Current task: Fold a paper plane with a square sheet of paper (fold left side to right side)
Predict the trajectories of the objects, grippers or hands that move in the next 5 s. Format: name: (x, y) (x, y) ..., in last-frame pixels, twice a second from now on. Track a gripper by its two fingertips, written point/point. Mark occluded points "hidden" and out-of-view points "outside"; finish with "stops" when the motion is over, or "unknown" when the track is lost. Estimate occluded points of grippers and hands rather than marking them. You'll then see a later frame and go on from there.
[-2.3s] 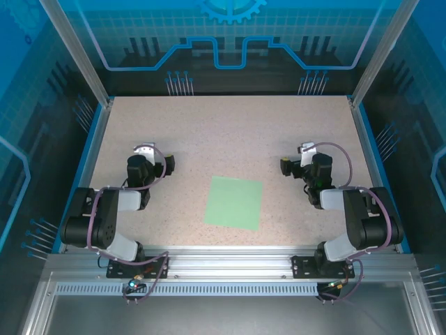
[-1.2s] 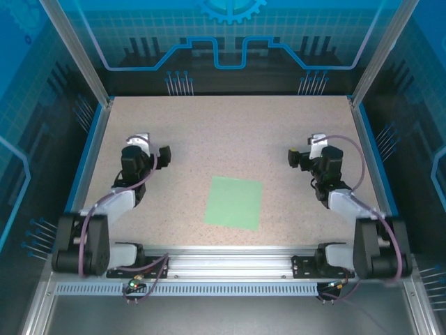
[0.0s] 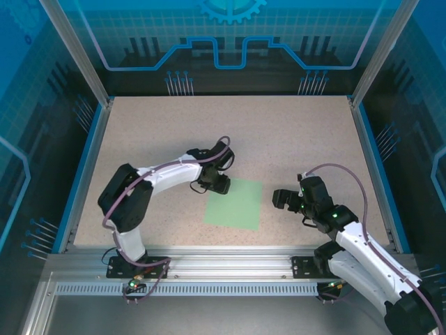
green square paper sheet: (233, 202) (235, 201) (235, 194) (232, 181) (232, 181) (232, 181) (232, 181) (230, 178) (229, 178) (232, 173) (232, 163)
robot's left gripper: (213, 187)/(223, 190) (226, 193)/(234, 196) (227, 178)/(236, 180) (220, 162)/(228, 163) (216, 161)/(226, 161) (210, 184)/(220, 183) (210, 188)/(219, 188) (211, 188)/(219, 187) (211, 188)/(220, 187) (200, 179)/(212, 176) (196, 159)/(207, 155)
robot's right gripper: (277, 195)/(300, 198) (280, 195)/(303, 198) (281, 197)/(305, 201) (282, 197)/(305, 202) (269, 185)/(292, 188) (245, 167)/(267, 169) (234, 172)/(256, 172) (230, 178)/(252, 176) (231, 180)/(245, 179) (234, 176)/(238, 176) (241, 162)/(244, 161)

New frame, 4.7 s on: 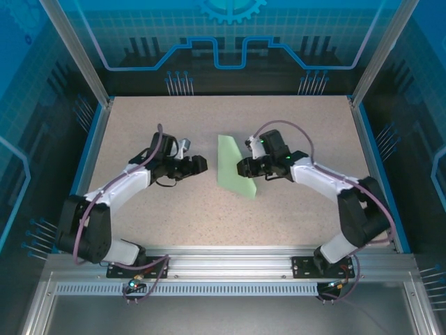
green square paper sheet: (234, 169) (230, 159) (229, 170) (228, 181) (227, 189) (227, 191) (231, 191) (234, 191) stops
robot's left gripper: (194, 172)/(207, 168) (202, 153)/(209, 152) (211, 154)/(212, 154) (214, 171)/(214, 171) (209, 187)/(209, 187) (207, 187)/(208, 187) (213, 185)/(220, 182) (224, 188)/(233, 184) (228, 186)/(231, 185) (228, 186)/(230, 185) (222, 186)/(228, 184)
robot's right gripper: (237, 170)/(241, 170) (239, 162)/(240, 160) (237, 163)/(239, 161) (249, 171)/(262, 169) (257, 183)/(261, 183) (246, 189)/(247, 189) (246, 190)/(246, 190) (244, 189)/(247, 189) (242, 182)/(249, 183) (234, 185)/(240, 187) (240, 187)/(240, 187)

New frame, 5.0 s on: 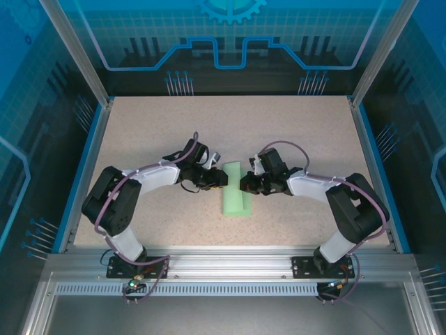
robot's left gripper: (222, 186)/(228, 184) (218, 189)/(229, 187) (222, 191)/(233, 189) stops
robot's right gripper: (240, 187)/(240, 187) (247, 192)/(247, 192) (248, 192)/(248, 192) (249, 187)/(258, 189) (264, 182)/(280, 187) (267, 184)/(284, 189) stops

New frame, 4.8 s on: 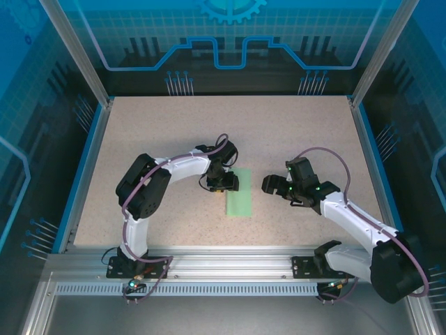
robot's left gripper: (222, 191)/(234, 191) (222, 192)/(234, 191) (222, 192)/(234, 191) (222, 192)/(234, 191) (222, 191)/(234, 191) (222, 182)/(235, 182) (235, 191)/(238, 190) (232, 195)/(234, 195) (228, 194)/(229, 194) (218, 190)/(220, 190) (233, 195)/(235, 194)
robot's right gripper: (266, 185)/(285, 190) (264, 186)/(282, 192) (255, 191)/(258, 192) (246, 194)/(246, 194) (246, 197)/(247, 197) stops

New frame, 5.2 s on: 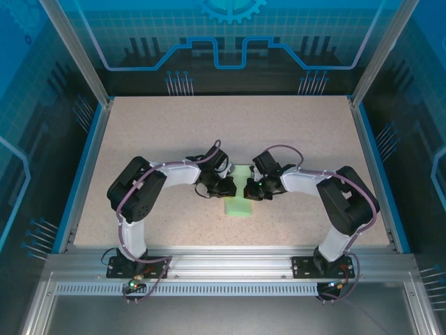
robot's left gripper: (232, 196)/(234, 196) (232, 197)/(234, 196) (232, 197)/(234, 196) (232, 197)/(234, 197) (228, 203)/(231, 203) (225, 215)/(227, 215) (220, 219)/(223, 219) (230, 201)/(233, 201) (231, 204)/(234, 204) stops
robot's right gripper: (246, 197)/(246, 197) (246, 193)/(246, 193) (238, 180)/(238, 180) (238, 184)/(238, 184) (239, 184)/(239, 184) (238, 185)/(238, 185) (238, 185)/(238, 185) (238, 185)/(238, 185) (238, 184)/(238, 185) (245, 179)/(247, 179) (245, 207)/(245, 207)

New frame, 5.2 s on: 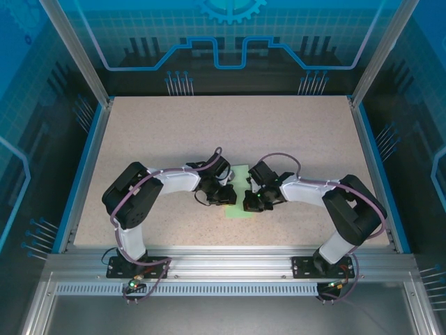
robot's left gripper: (231, 204)/(234, 204) (233, 194)/(236, 193) (232, 192)/(233, 192) (231, 192)/(232, 192) (227, 188)/(228, 188) (218, 178)/(219, 178) (228, 178)/(229, 178) (233, 182)/(233, 182) (231, 178)/(232, 178) (230, 168)/(230, 168) (228, 167)/(229, 166)

